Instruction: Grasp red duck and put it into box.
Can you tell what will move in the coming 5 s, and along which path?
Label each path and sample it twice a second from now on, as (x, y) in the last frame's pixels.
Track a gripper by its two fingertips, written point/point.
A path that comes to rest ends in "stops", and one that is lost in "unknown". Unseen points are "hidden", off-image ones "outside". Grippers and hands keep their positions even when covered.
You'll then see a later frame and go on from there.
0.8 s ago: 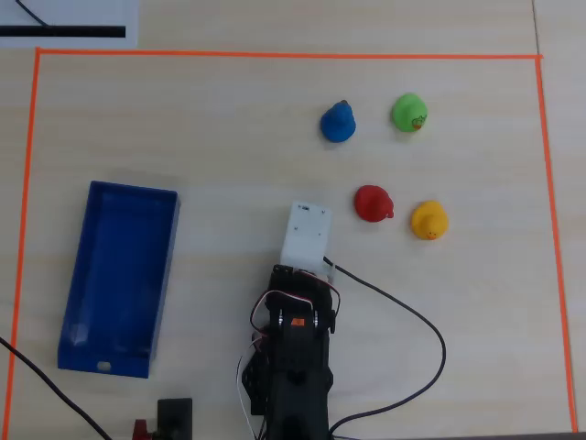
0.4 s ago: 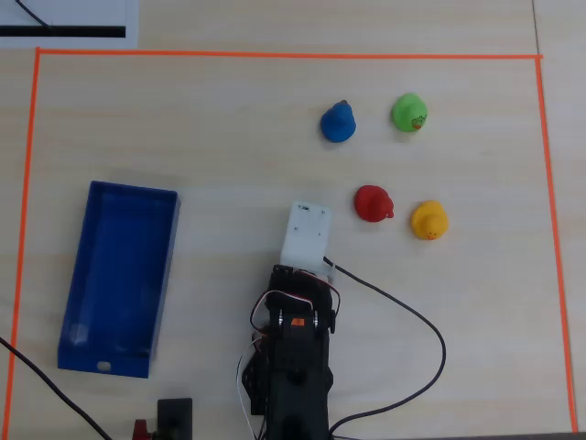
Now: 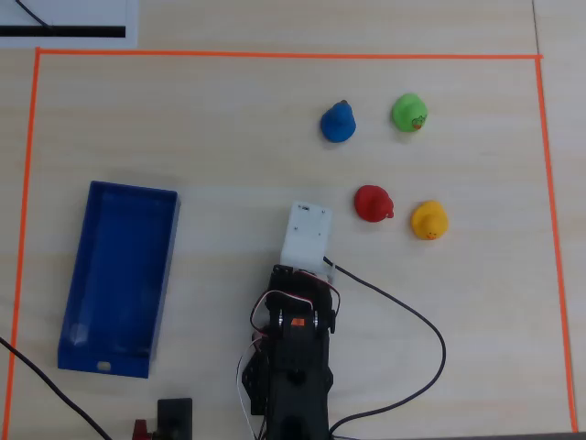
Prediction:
gripper: (297, 273)/(296, 273) (297, 273)/(296, 273) (297, 273)/(296, 273) (303, 271)/(297, 269) (322, 249)/(306, 243) (381, 218)/(349, 198) (411, 189)/(376, 165) (419, 190)/(386, 166) (409, 204)/(379, 181) (398, 207)/(369, 185) (395, 198)/(366, 176)

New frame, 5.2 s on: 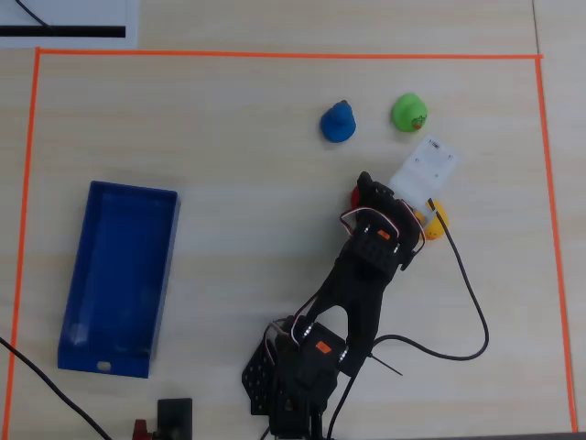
red rubber duck: (370, 201) (370, 201) (371, 203) (363, 200) (284, 185) (191, 220) (150, 244) (118, 265) (124, 268) (130, 271) (135, 273)
gripper: (399, 200)/(371, 177) (398, 201)/(374, 183) (392, 205)/(377, 195) (386, 207)/(382, 204) (292, 178)/(287, 175) (187, 218)/(181, 216) (150, 226)/(143, 225) (132, 250)/(126, 250) (155, 226)/(109, 222) (292, 186)/(292, 186) (298, 244)/(298, 244)

